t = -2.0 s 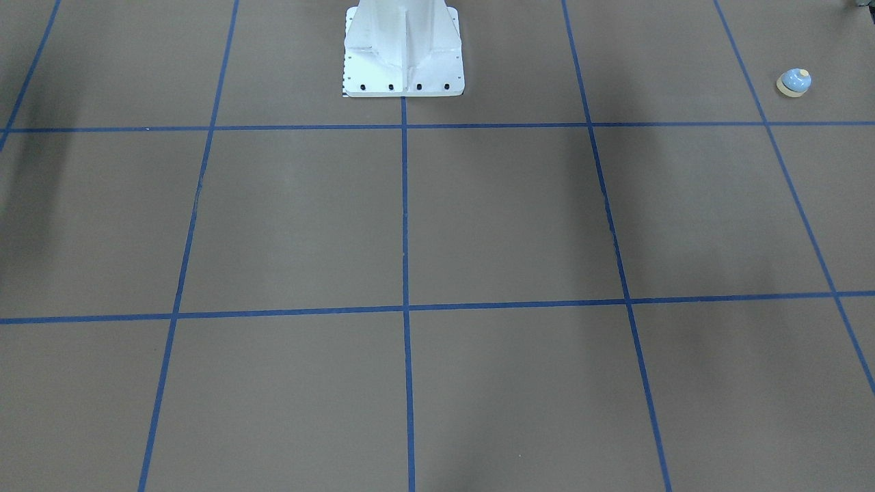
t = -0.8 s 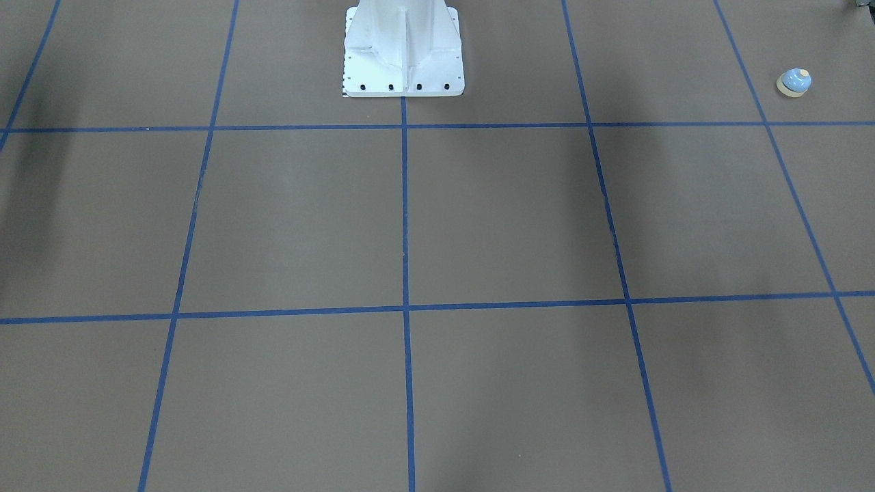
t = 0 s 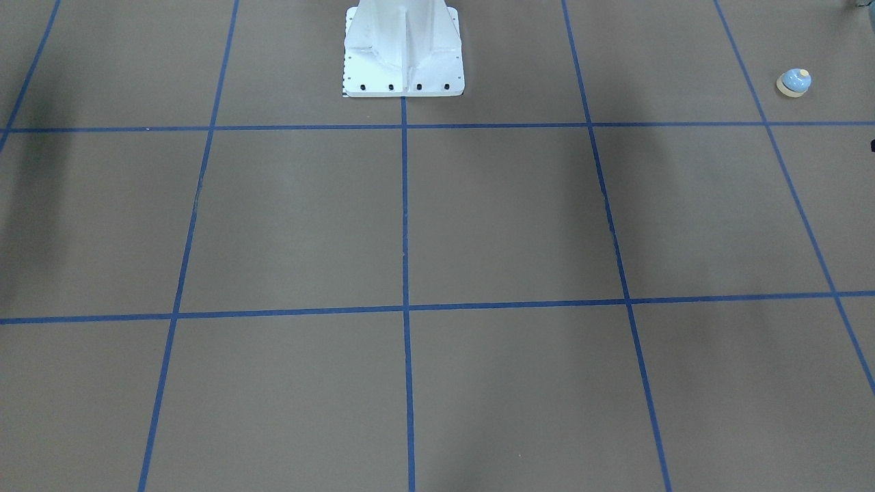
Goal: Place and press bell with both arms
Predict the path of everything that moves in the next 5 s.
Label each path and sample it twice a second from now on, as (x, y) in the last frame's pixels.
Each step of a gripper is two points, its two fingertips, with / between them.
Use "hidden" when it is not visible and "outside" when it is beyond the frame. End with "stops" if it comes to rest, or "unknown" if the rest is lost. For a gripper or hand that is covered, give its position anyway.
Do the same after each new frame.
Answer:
robot's left gripper: outside outside/(838, 146) (864, 122)/(821, 113) (851, 108)/(811, 102) (838, 99)/(799, 95) (825, 93)/(787, 88) (813, 90)/(776, 83) (810, 86)/(774, 78) (808, 85)/(775, 78) (799, 89)/(773, 82) (789, 87)/(763, 78)

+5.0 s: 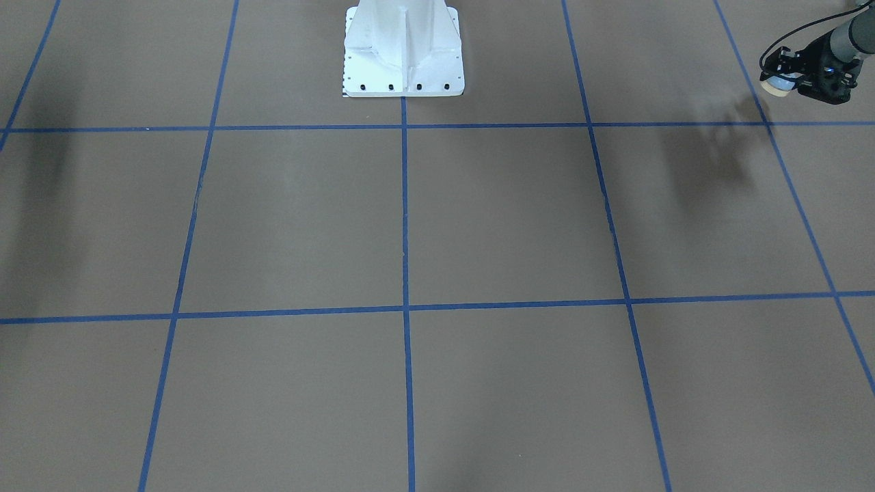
small blue bell: (779, 83) (750, 125) (721, 167) (683, 207) (537, 233) (420, 255) (411, 264) stops
robot's left gripper: (786, 87)/(761, 79) (775, 119)/(747, 110) (749, 172)/(719, 165) (685, 210)/(650, 205) (527, 232)/(489, 234) (423, 240)/(387, 244) (420, 247)/(386, 250) (428, 252)/(387, 253) (453, 257)/(400, 257) (587, 240)/(530, 233) (762, 215)/(701, 200)
robot's right gripper: outside outside outside outside outside outside outside outside outside (7, 215)/outside (130, 224)/(67, 243)

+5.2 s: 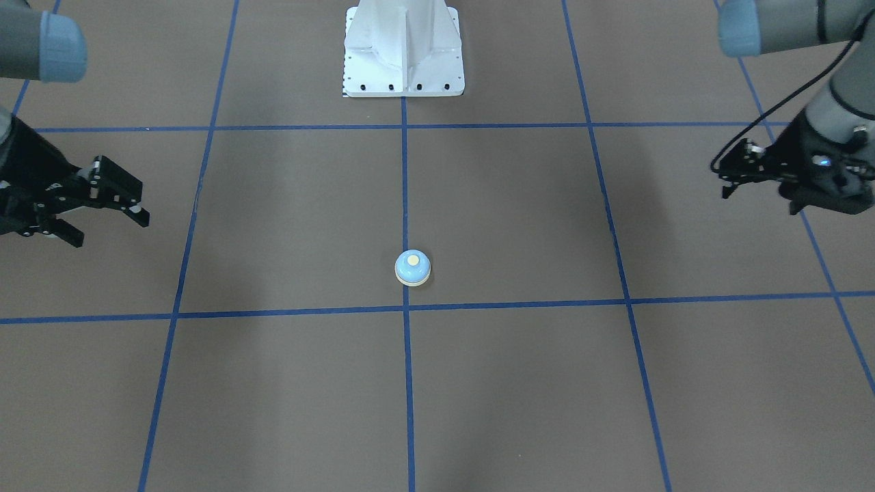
robot's left gripper: (828, 206)/(764, 190) outside outside stops
robot's right gripper: (179, 223)/(115, 240) (311, 208)/(248, 221) (392, 221)/(336, 230) (424, 254)/(396, 258) (414, 260)/(414, 260) (414, 262)/(414, 262) (415, 265)/(415, 265) (414, 267)/(414, 267) (418, 268)/(418, 268) (410, 281)/(368, 286) (291, 299)/(228, 309)

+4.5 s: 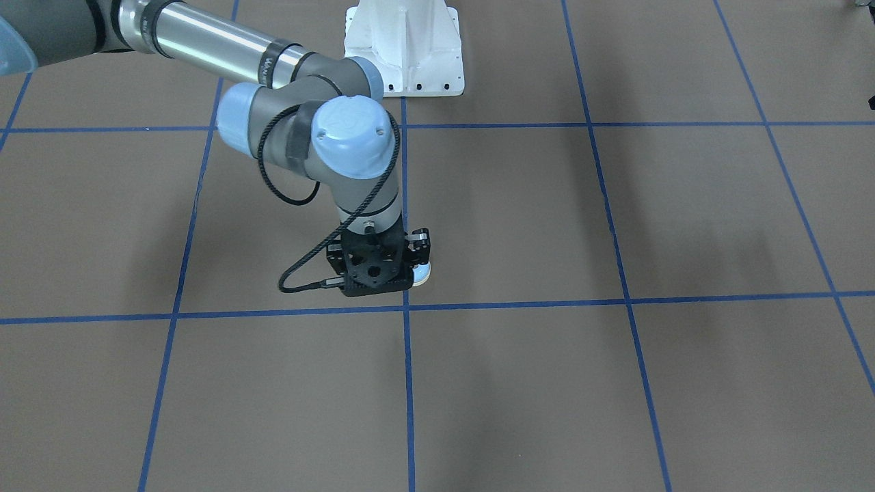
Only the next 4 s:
robot's right gripper: (407, 282)/(364, 287) (285, 300)/(222, 310) (64, 323)/outside outside outside outside outside outside outside

